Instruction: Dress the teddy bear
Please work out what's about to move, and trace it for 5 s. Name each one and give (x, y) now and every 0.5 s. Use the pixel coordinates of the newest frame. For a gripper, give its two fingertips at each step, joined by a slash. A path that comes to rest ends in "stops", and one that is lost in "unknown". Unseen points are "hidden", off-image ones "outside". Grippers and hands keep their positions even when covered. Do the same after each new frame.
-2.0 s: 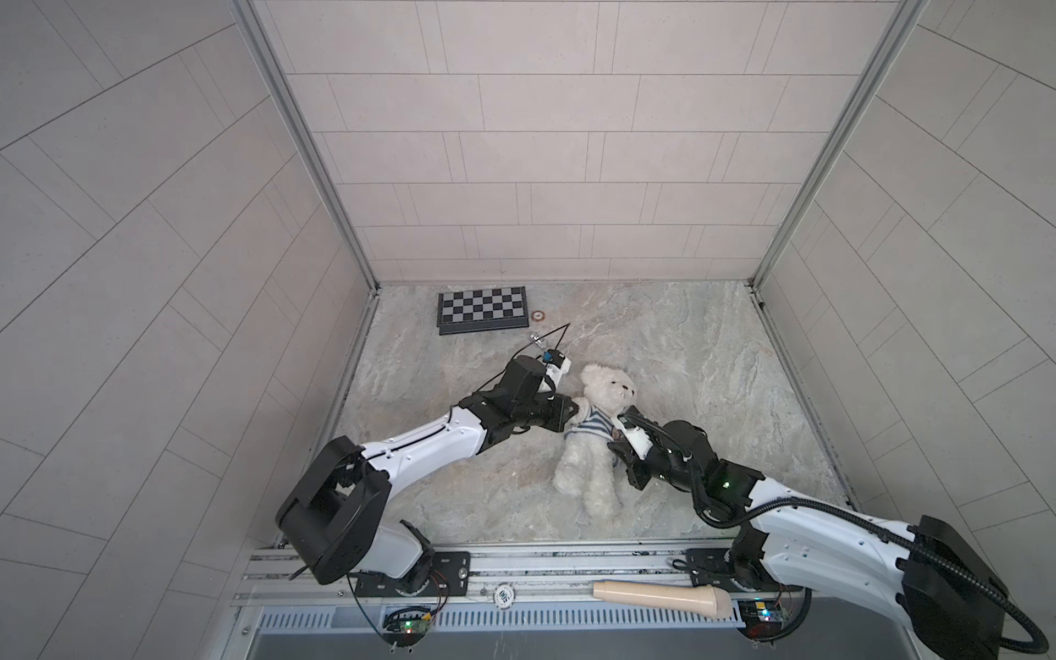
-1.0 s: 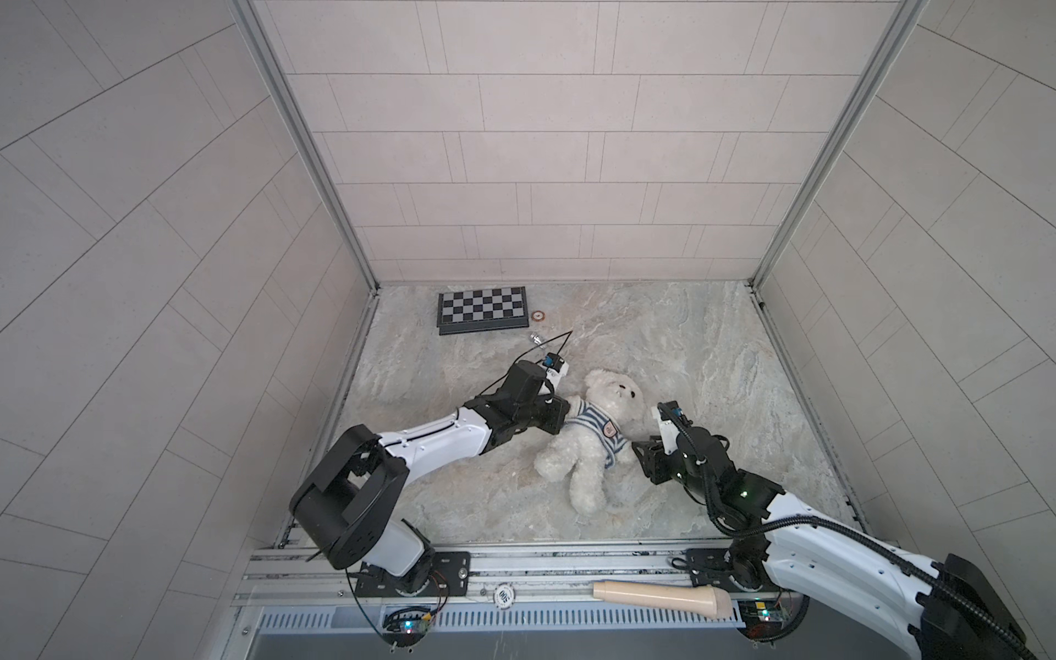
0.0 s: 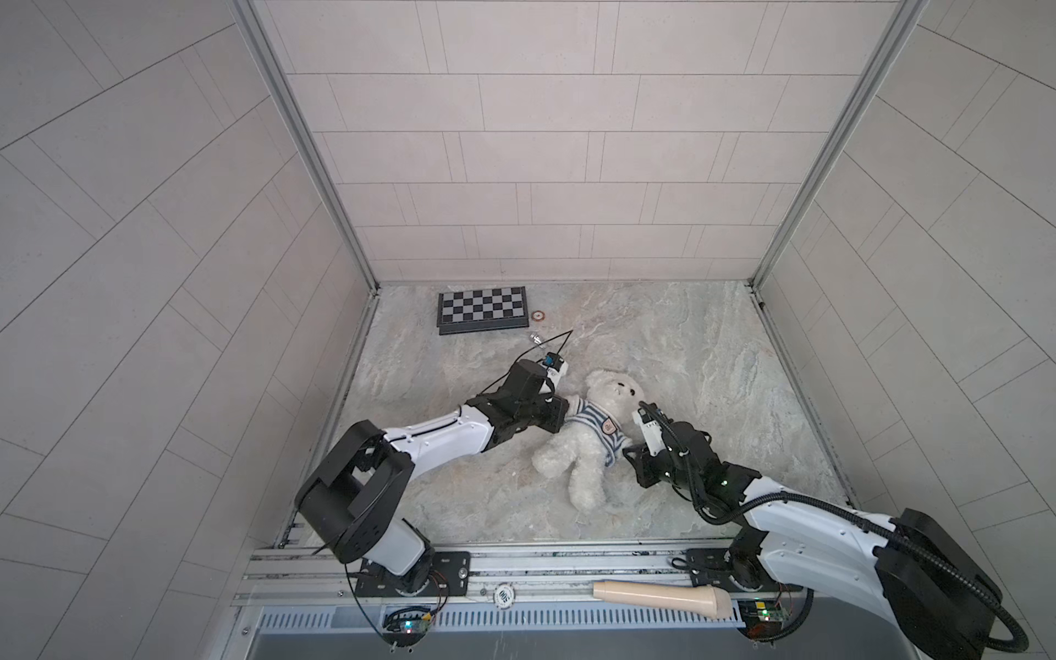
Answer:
left gripper: (569, 403)/(568, 409) (578, 418)/(573, 431) (579, 430)/(574, 442) (577, 436)/(574, 444) stops
right gripper: (622, 450)/(630, 446) (606, 454)/(617, 448) (599, 458)/(610, 450) (601, 449)/(612, 442) (603, 438)/(613, 431) (601, 451)/(611, 445) (603, 459)/(613, 451) (604, 461)/(614, 453) (605, 462)/(615, 454) (607, 455)/(617, 448) (612, 456)/(621, 449)

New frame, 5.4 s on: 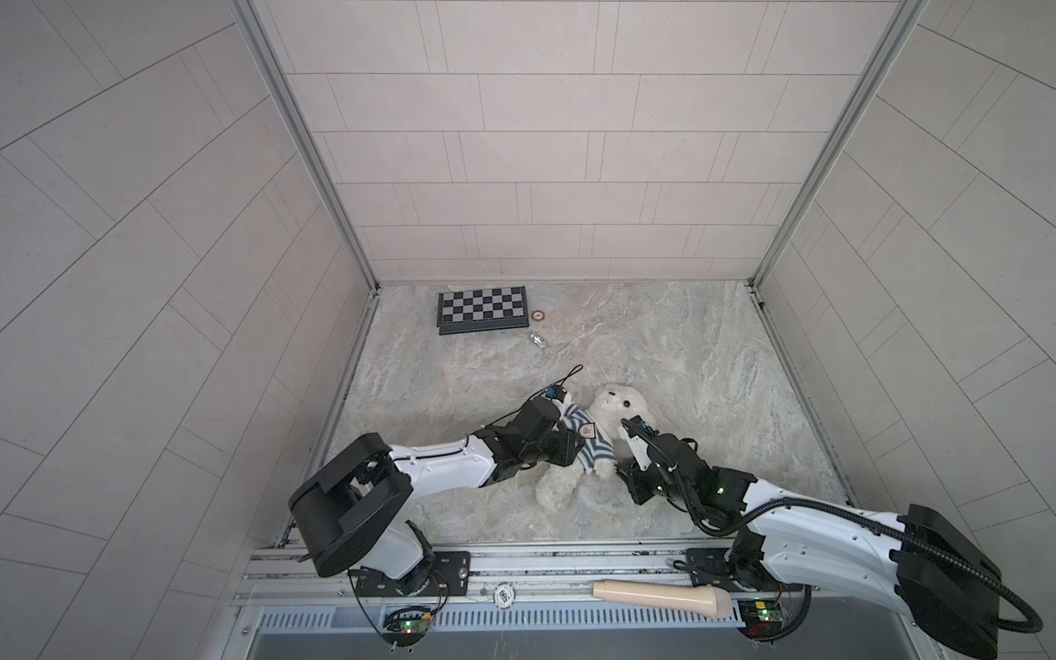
right gripper: (617, 467)/(625, 460) (616, 453)/(625, 446) (603, 444)/(613, 439) (605, 452)/(615, 446) (604, 444)/(614, 437) (602, 449)/(612, 442) (612, 454)/(622, 447) (620, 448)/(630, 442) (620, 450)/(628, 445) (618, 450)/(627, 444) (609, 449)/(618, 443)

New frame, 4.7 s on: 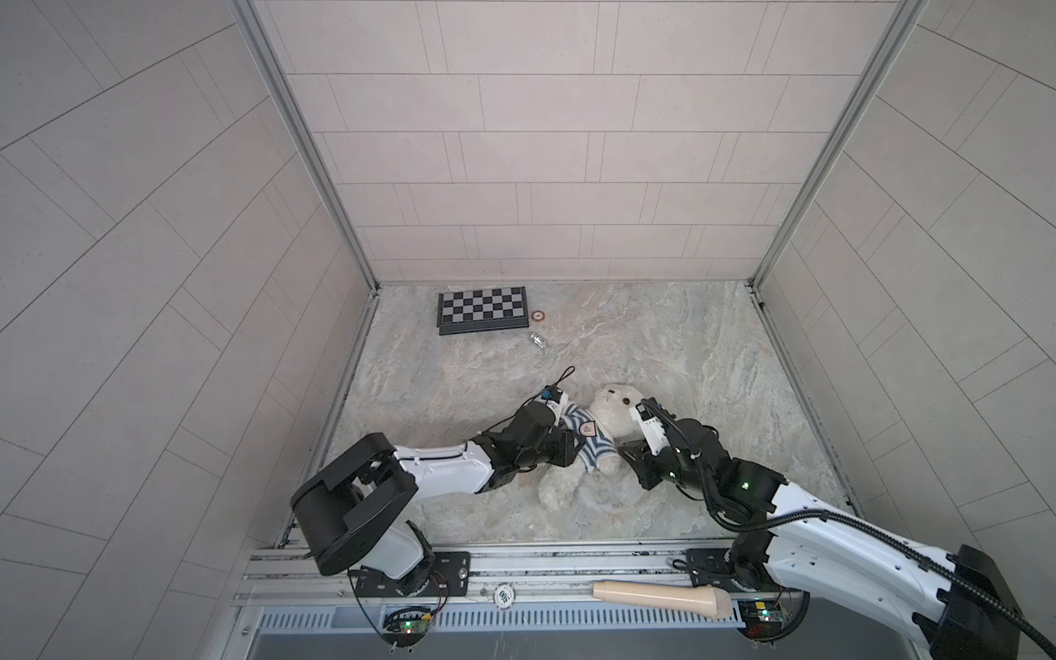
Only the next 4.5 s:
right gripper: (617, 450)/(627, 444) (604, 449)/(612, 442) (614, 458)/(623, 451) (613, 461)/(622, 455) (613, 461)/(622, 454) (622, 449)/(630, 443) (613, 432)/(623, 426) (601, 435)/(609, 430) stops

